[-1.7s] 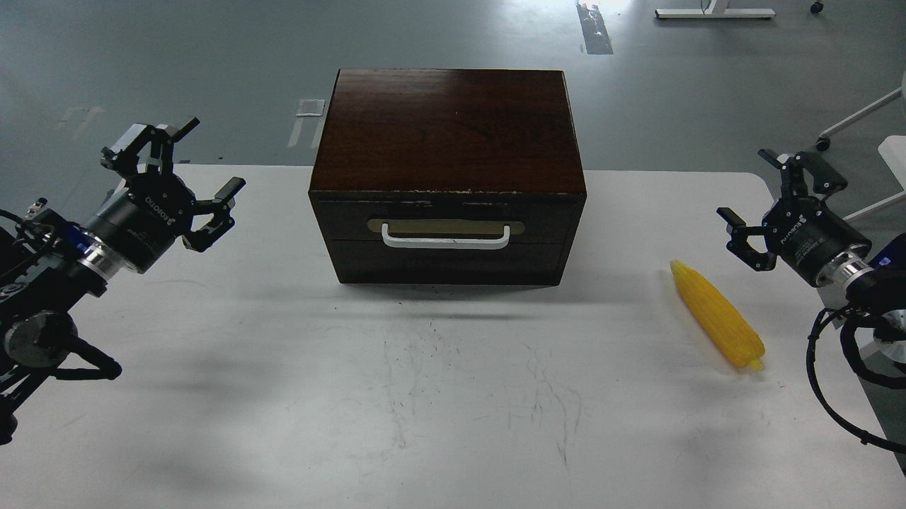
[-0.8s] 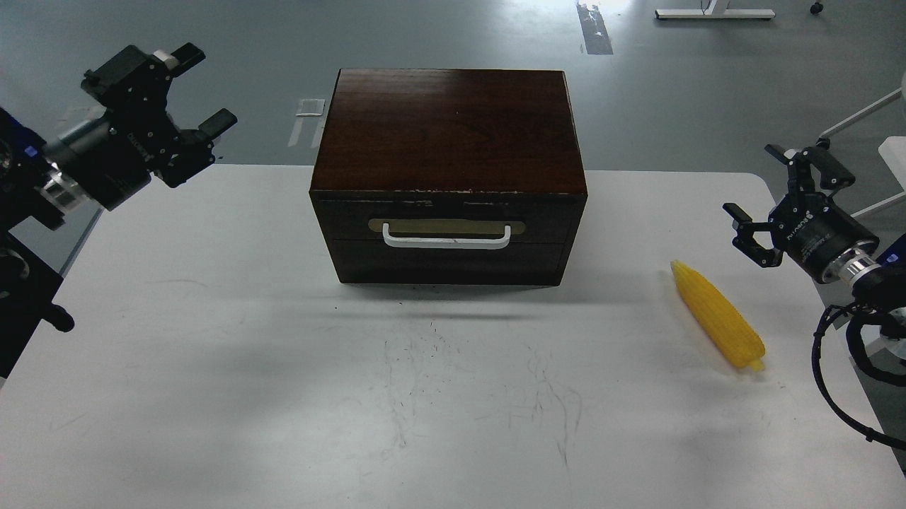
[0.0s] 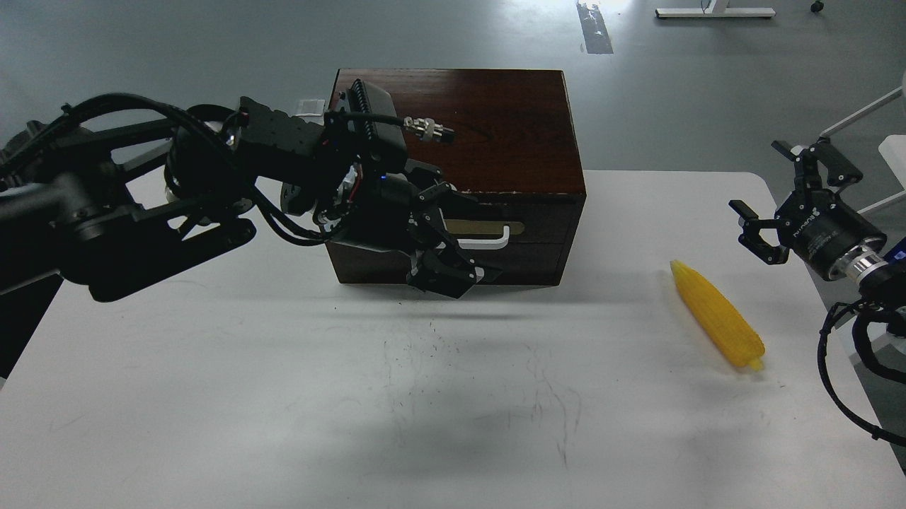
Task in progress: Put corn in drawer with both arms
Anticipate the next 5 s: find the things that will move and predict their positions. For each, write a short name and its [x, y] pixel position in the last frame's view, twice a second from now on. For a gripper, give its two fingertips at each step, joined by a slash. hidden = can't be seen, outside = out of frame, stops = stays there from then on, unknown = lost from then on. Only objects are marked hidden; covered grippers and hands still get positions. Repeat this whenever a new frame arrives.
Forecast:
dark wooden drawer with white handle: [446, 222] [446, 222] [446, 222] [446, 222] [446, 222] [446, 230] [447, 244] [447, 252] stops
robot's left gripper: [502, 266]/[479, 206] [477, 285]/[460, 226] [477, 284]/[459, 226] [469, 289]/[452, 232] [466, 289]/[448, 233] [469, 316]/[455, 258] [470, 345]/[458, 283] [476, 363]/[466, 298] [467, 354]/[462, 288] [478, 336]/[475, 265] [461, 181]/[437, 189]
robot's right gripper: [771, 142]/[732, 195] [771, 142]/[732, 195] [777, 141]/[737, 195] [777, 144]/[738, 197] [782, 143]/[742, 196] [786, 142]/[746, 195] [785, 142]/[745, 196] [786, 142]/[746, 196] [786, 142]/[746, 196] [785, 144]/[745, 197] [799, 147]/[759, 200]

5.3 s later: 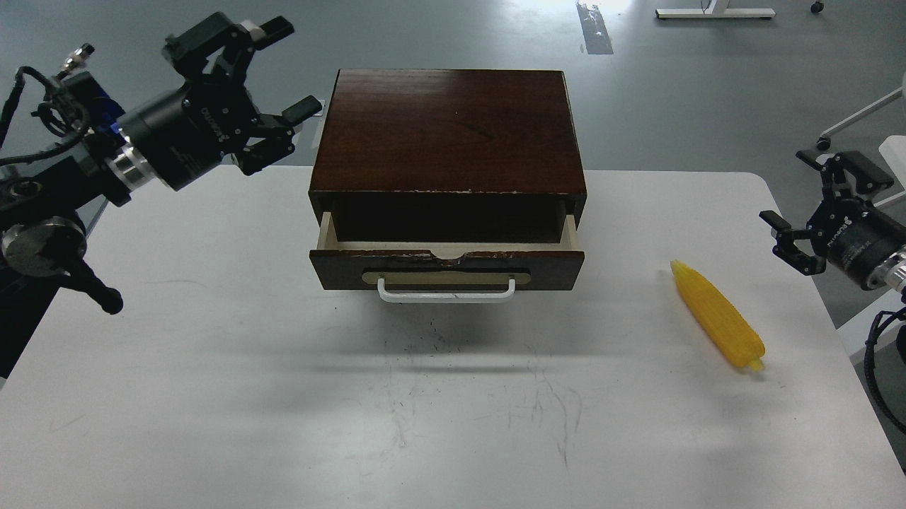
yellow corn cob: [719, 315] [719, 315] [719, 315] [712, 308] [664, 243] [518, 128] [427, 198] [415, 211] [423, 235] stops
robot's left gripper: [265, 10]/[302, 85] [173, 72]/[222, 134] [177, 68]/[227, 130] [177, 67]/[227, 129] [168, 57]/[221, 120] [161, 49]/[216, 112] [146, 44]/[203, 108] [141, 41]/[198, 107] [137, 37]/[195, 102] [155, 42]/[212, 106] [173, 69]/[226, 130]
robot's right gripper: [795, 151]/[761, 206] [757, 217]/[778, 255] [704, 287]/[743, 297] [695, 311]/[704, 313] [674, 242]/[677, 242] [502, 130]/[508, 126] [412, 217]/[415, 209] [417, 250]/[429, 191] [388, 140]/[427, 94] outside/[598, 9] [701, 64]/[676, 116]

